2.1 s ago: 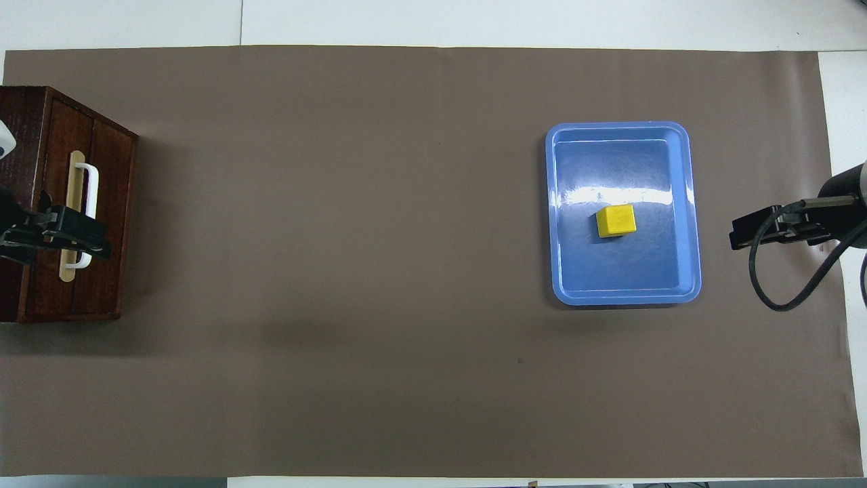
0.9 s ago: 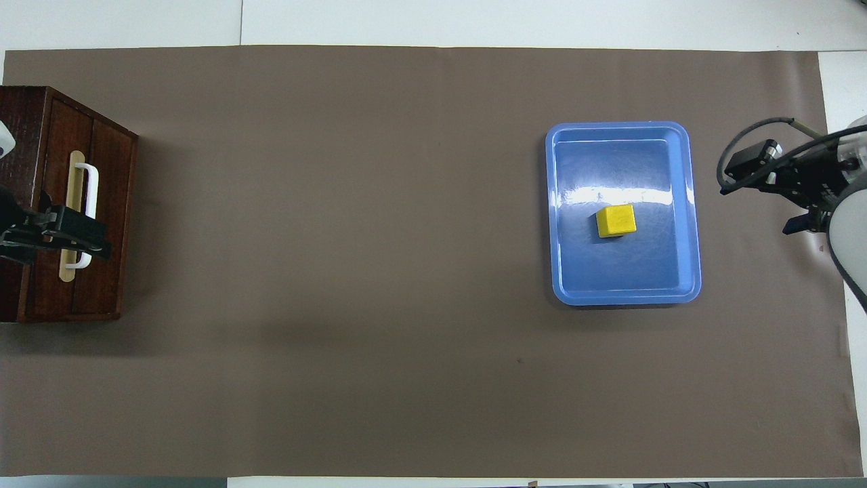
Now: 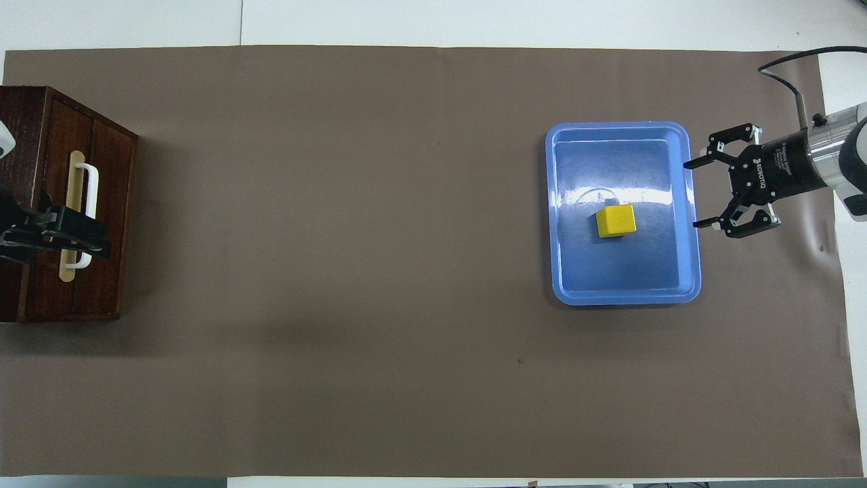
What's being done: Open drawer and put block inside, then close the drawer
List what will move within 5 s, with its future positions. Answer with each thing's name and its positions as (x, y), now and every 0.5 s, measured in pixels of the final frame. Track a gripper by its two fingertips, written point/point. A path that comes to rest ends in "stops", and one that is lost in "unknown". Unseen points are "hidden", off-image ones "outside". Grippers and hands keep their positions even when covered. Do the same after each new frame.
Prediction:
yellow block: (616, 221) (616, 221) (616, 221) (616, 221) (616, 221) (616, 221) (616, 221) (615, 220) (615, 220) (594, 196) (530, 167)
wooden drawer with white handle: (22, 210) (22, 210) (22, 210) (22, 210) (24, 210) (33, 210) (51, 210) (80, 209) (98, 209) stops
robot's left gripper: (99, 249)/(26, 254) (96, 232)/(18, 236) (119, 211)/(44, 208) (134, 201)/(66, 198) (139, 204)/(75, 201) (160, 197)/(99, 198) (190, 192)/(130, 193) (222, 190)/(163, 192) (235, 195)/(178, 196) (232, 191)/(172, 194) (216, 180)/(153, 189)
robot's right gripper: (695, 221)/(686, 168) (677, 236)/(669, 186) (657, 235)/(650, 187) (638, 231)/(632, 184) (630, 234)/(626, 188) (624, 237)/(620, 192) (623, 238)/(618, 197) (620, 232)/(616, 203) (620, 230)/(616, 204) (608, 198)/(603, 169) (536, 181)/(531, 151)

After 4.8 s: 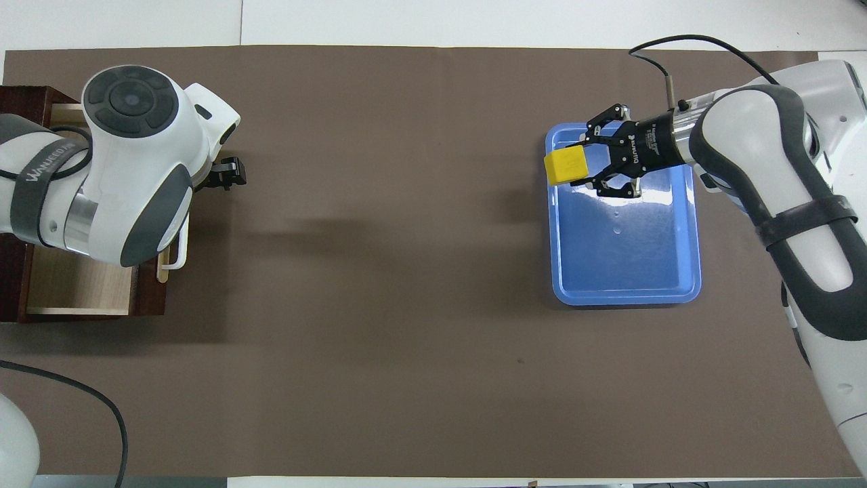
yellow block: (566, 165) (470, 169) (445, 171) (401, 165) (382, 169) (377, 172) (377, 171) (377, 171) (377, 172) (369, 169) (328, 158)
robot's left gripper: (221, 181)/(159, 187) (215, 165)/(155, 191) (218, 143)/(184, 199) (242, 123)/(234, 185) (342, 136)/(339, 196) (365, 144)/(364, 200) (361, 143)/(362, 198) (362, 146)/(365, 198) (364, 155)/(366, 187) (358, 152)/(361, 184) (283, 137)/(285, 171)
robot's right gripper: (574, 181)/(569, 150) (476, 188)/(473, 157) (448, 190)/(447, 159) (407, 181)/(408, 149) (389, 190)/(390, 159) (384, 191)/(385, 159) (385, 190)/(386, 158) (385, 190)/(386, 158) (385, 191)/(387, 156) (387, 195)/(389, 150) (396, 190)/(399, 142)

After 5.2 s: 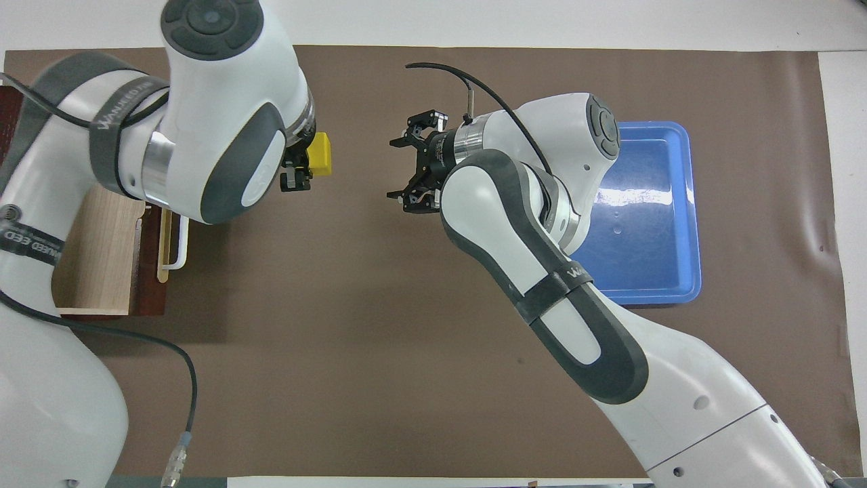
yellow block: (313, 155) (213, 147) (88, 161) (93, 187) (104, 202) (109, 208) (110, 210) (110, 210) (110, 210) (103, 214) hidden
wooden drawer with white handle: (103, 209) (103, 209) (103, 209) (103, 209) (103, 209) (103, 209) (103, 209) (103, 209) (103, 209) (95, 210) (59, 210)
robot's left gripper: (258, 132)/(258, 167) (129, 129)/(122, 167) (73, 143)/(62, 178) (90, 169)/(80, 201) (99, 185)/(94, 217) (103, 192)/(99, 223) (98, 182)/(93, 227) (123, 149)/(116, 208) (171, 168)/(164, 223) (153, 169)/(145, 224) (97, 167)/(89, 223)
robot's right gripper: (406, 187)/(409, 135) (490, 184)/(472, 129) (651, 185)/(601, 144) (771, 203)/(698, 188) (802, 227)/(729, 221) (803, 230)/(730, 231) (796, 222)/(724, 222) (799, 220)/(726, 218) (813, 219)/(740, 214) (818, 215)/(745, 209) (823, 218)/(749, 211)

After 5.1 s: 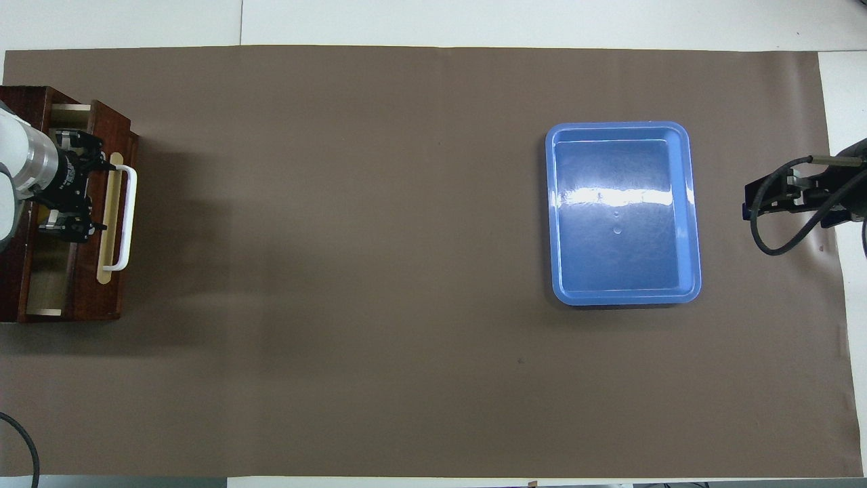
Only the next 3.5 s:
wooden drawer with white handle: (53, 210) (22, 210) stops
robot's left gripper: (89, 167)/(81, 223) (59, 169)/(51, 225) (63, 173)/(50, 228) (49, 192)/(3, 244) (66, 241)/outside (79, 238)/(6, 249) (84, 244)/(11, 250) (85, 246)/(11, 249)

